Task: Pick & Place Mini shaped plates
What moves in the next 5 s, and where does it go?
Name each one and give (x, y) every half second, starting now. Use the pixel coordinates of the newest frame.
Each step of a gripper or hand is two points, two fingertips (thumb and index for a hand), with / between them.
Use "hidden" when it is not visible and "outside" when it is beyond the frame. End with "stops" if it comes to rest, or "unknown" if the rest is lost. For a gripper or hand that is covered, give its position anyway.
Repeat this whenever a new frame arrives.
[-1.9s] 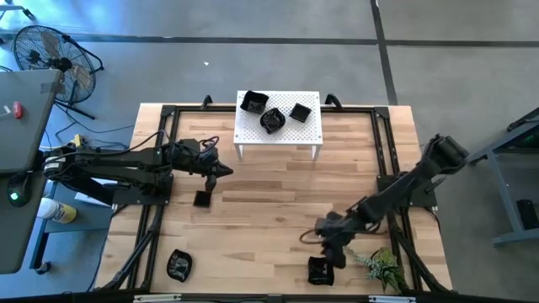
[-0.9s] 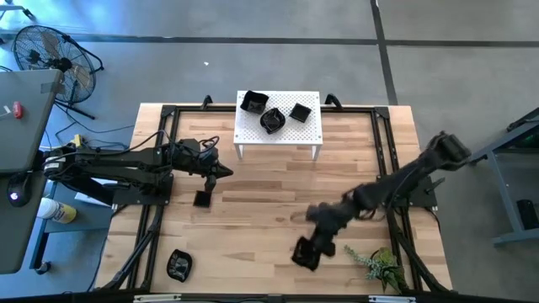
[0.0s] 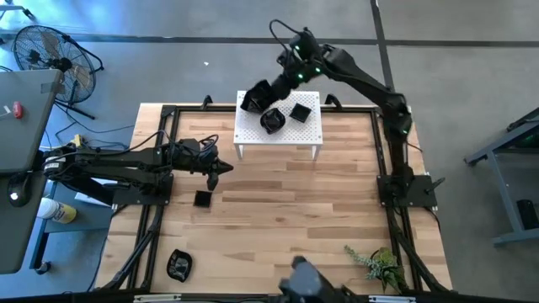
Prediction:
black rounded mini plate: (179, 265) (179, 265) (179, 265) (179, 265) (179, 265) (179, 265) (179, 265) (179, 265) (179, 265) (180, 265) (188, 255)
robot's left gripper: (233, 168)/(233, 168) (233, 166)/(233, 166) (233, 165)/(233, 165) (233, 165)/(233, 165) (233, 166)/(233, 166) (230, 176)/(230, 176) (205, 209)/(205, 211) (191, 240)/(187, 247) (191, 249)/(187, 256) (187, 254)/(186, 255) (187, 252)/(187, 252)
robot's right gripper: (272, 90)/(272, 90) (265, 90)/(265, 90) (264, 88)/(264, 87) (264, 86)/(264, 85) (247, 110)/(247, 110) (270, 123)/(270, 123) (313, 125)/(313, 125) stops

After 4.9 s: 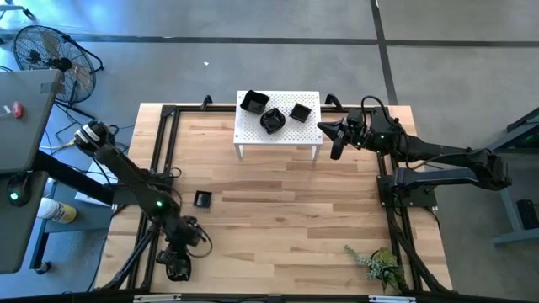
black rounded mini plate: (179, 267) (224, 205) (242, 137) (261, 117) (270, 118) stops
robot's left gripper: (184, 256)/(184, 256) (218, 201)/(218, 201) (233, 135)/(233, 135) (254, 117)/(254, 117) (258, 118)/(259, 118) (256, 119)/(258, 118) (263, 124)/(265, 122) (250, 123)/(250, 123) (218, 149)/(218, 149) (211, 174)/(211, 174) (206, 180)/(206, 187)

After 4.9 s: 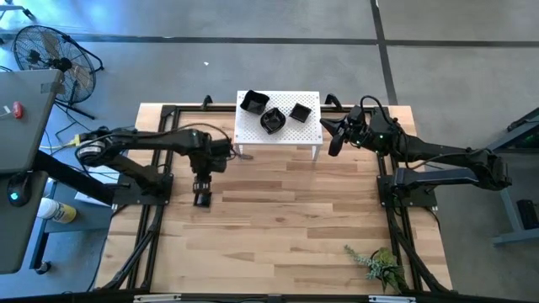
black square mini plate: (202, 199) (202, 199) (202, 199) (202, 199) (203, 199) (222, 200) (265, 188) (270, 195) (276, 197) (283, 199) (283, 199)
robot's left gripper: (207, 177)/(207, 183) (210, 183)/(209, 190) (209, 186)/(208, 192) (208, 191)/(208, 194) (208, 193)/(208, 194) (221, 196)/(221, 196) (263, 182)/(263, 182) (266, 191)/(266, 191) (277, 195)/(277, 195) (275, 195)/(279, 196) (263, 189)/(263, 189)
robot's right gripper: (320, 121)/(320, 120) (320, 121)/(320, 121) (319, 121)/(319, 121) (319, 121)/(319, 121) (319, 121)/(319, 121) (319, 121)/(319, 121) (319, 122)/(319, 122) (319, 123)/(319, 123) (318, 124)/(318, 124) (318, 125)/(318, 125) (315, 139)/(315, 139)

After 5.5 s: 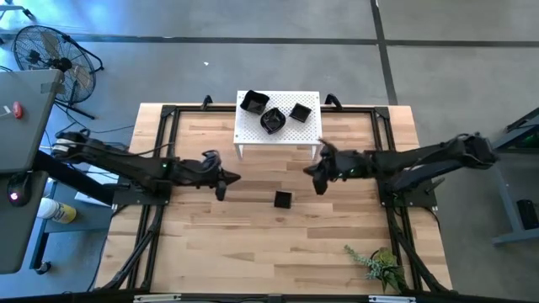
black square mini plate: (283, 199) (283, 199) (283, 200) (282, 195) (283, 172) (293, 131) (297, 110) stops
robot's left gripper: (241, 177)/(241, 177) (227, 177)/(227, 177) (225, 179)/(225, 179) (225, 175)/(225, 175) (227, 162)/(227, 162) (226, 155)/(226, 155) stops
robot's right gripper: (303, 170)/(303, 170) (292, 197)/(295, 196) (286, 200)/(290, 199) (287, 197)/(287, 197) (289, 156)/(289, 156) (311, 105)/(311, 105) (304, 111)/(305, 111) (307, 111)/(307, 111) (306, 110)/(307, 111) (306, 107)/(311, 110) (302, 111)/(302, 111)

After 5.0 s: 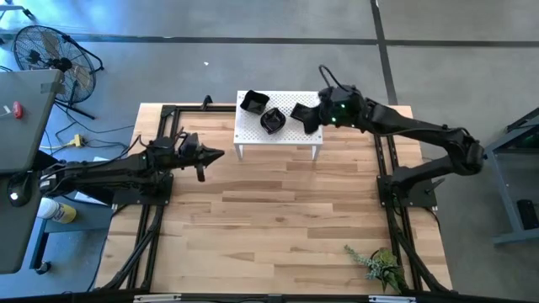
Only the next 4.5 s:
human hand: outside outside outside outside outside outside outside outside (0, 237)/(5, 217) (0, 207)/(7, 191)
robot's left gripper: (224, 152)/(224, 152) (219, 152)/(219, 152) (219, 152)/(219, 153) (219, 153)/(219, 153) (215, 154)/(215, 154) (214, 152)/(214, 152) stops
robot's right gripper: (302, 111)/(302, 111) (299, 136)/(299, 136) (329, 147)/(329, 147) (334, 152)/(334, 152) (340, 152)/(340, 151) (344, 143)/(344, 143) stops

